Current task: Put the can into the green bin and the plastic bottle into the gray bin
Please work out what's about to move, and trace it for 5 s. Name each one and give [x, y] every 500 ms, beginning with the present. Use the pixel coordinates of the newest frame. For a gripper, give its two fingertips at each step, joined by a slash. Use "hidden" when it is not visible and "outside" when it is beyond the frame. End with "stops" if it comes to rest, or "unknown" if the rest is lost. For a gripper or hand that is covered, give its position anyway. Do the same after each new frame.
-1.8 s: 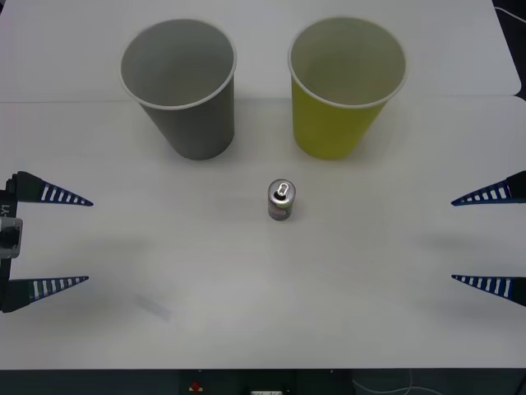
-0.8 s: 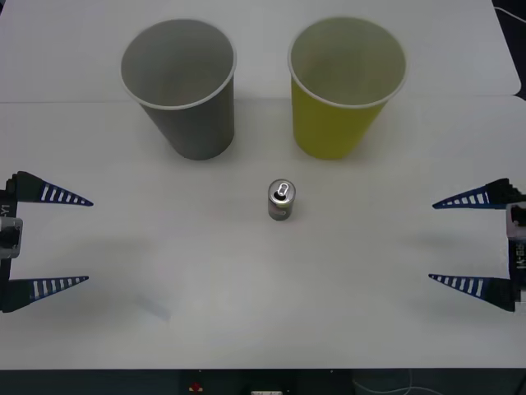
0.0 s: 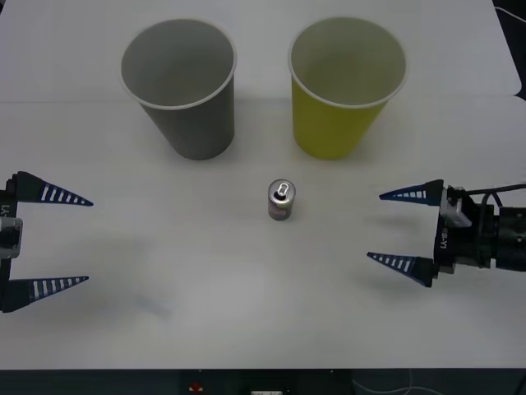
dark Pepsi can: [281, 199] [281, 199] [281, 199] [281, 199] [281, 199] [282, 201] [284, 203] [298, 200] [313, 198] [331, 192] [361, 173]
robot's right gripper: [367, 255]/[378, 203] [332, 238]/[346, 192] [301, 228]/[317, 187] [279, 226]/[296, 184] [262, 225]/[281, 184] [266, 214]/[275, 193] [268, 205]/[269, 202] [269, 203]/[270, 201] [290, 195]/[291, 193] [314, 197]/[315, 195] [339, 179]/[341, 178]

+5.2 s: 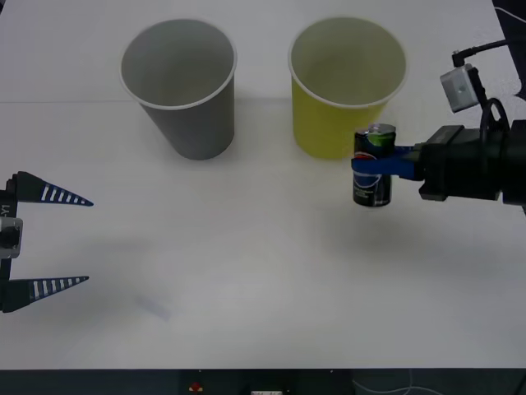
dark Pepsi can: [373, 165] [407, 113] [398, 59] [382, 33] [368, 35] [327, 90] [321, 109] stops
robot's right gripper: [353, 166]/[355, 164] [386, 118]/[388, 116] [381, 61]/[383, 60] [365, 33]/[367, 32] [351, 37]/[355, 36] [336, 43]/[372, 24] [354, 50]/[387, 23] [384, 112]/[409, 71] [408, 180]/[426, 124] [437, 226]/[444, 160] [469, 244]/[467, 178]

